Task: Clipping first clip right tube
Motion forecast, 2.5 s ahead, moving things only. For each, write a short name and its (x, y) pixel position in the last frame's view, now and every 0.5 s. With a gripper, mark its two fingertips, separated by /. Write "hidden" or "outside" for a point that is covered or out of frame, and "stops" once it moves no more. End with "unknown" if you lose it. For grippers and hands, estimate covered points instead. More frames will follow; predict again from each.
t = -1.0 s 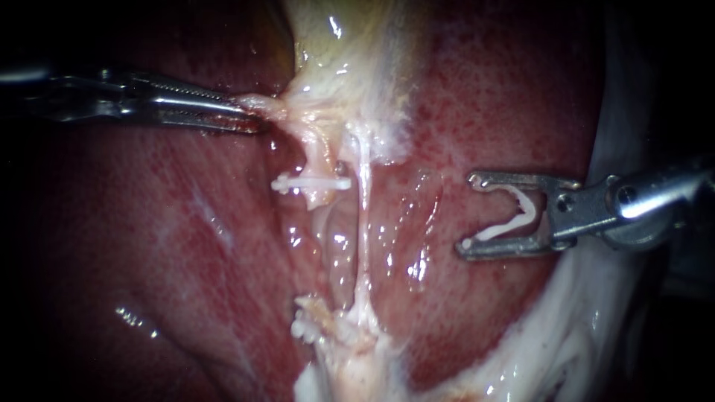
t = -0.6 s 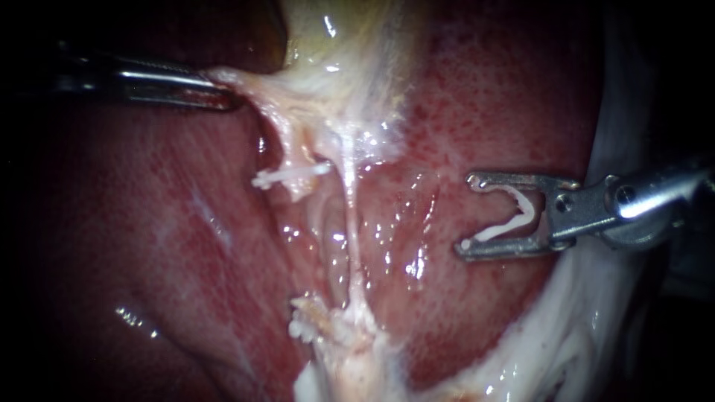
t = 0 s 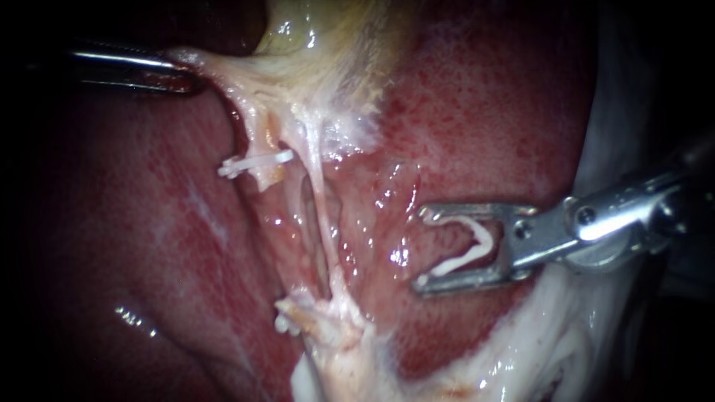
white surgical clip: (461, 245) (387, 268) (351, 266) (345, 265) (340, 265) (335, 265)
right gripper: (421, 212)/(416, 285) (351, 240)/(342, 308) (316, 238)/(308, 304) (307, 247)/(303, 295) (298, 256)/(297, 286) (290, 264)/(293, 279)

